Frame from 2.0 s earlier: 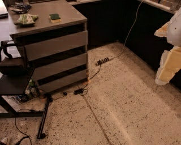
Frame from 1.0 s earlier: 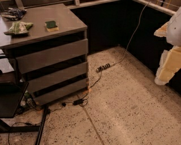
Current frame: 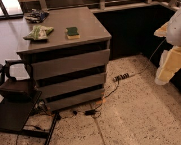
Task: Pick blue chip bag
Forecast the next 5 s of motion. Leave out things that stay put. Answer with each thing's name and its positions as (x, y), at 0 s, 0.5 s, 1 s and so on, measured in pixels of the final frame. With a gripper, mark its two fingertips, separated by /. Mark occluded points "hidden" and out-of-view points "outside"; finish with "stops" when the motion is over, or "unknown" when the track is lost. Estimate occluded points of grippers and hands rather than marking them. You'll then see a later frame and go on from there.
blue chip bag: (37, 16) (27, 22) (17, 27) (16, 31) (31, 31) (46, 32) (54, 34) (59, 37) (61, 37) stops
robot gripper: (159, 83)/(154, 34) (159, 83)/(154, 34) (159, 83)/(154, 34) (159, 83)/(154, 34) (159, 83)/(154, 34) (159, 83)/(154, 34) (160, 83)/(155, 34) (160, 83)/(155, 34) (160, 78)/(154, 29) (143, 58)/(140, 14) (128, 45)/(128, 6)

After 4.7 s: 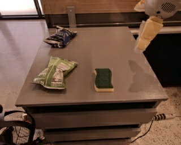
robot gripper: (138, 52)/(135, 9) (123, 42)/(125, 5) (107, 33)/(115, 0) (98, 35)/(110, 1) (90, 34)/(102, 2) (78, 33)/(90, 6) (70, 33)/(81, 10) (63, 37)/(75, 14) (60, 40)/(72, 19) (57, 44)/(69, 23) (55, 46)/(66, 26)

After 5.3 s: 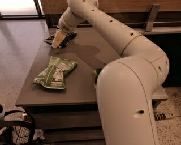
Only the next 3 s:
blue chip bag: (61, 37) (61, 37) (59, 37) (58, 38) (58, 37) (58, 35) (57, 30)
robot gripper: (54, 47)/(65, 27) (54, 48)/(65, 30) (54, 47)/(63, 33) (55, 45)/(60, 36) (55, 43)/(58, 39) (55, 41)/(57, 37) (53, 34)/(56, 31)

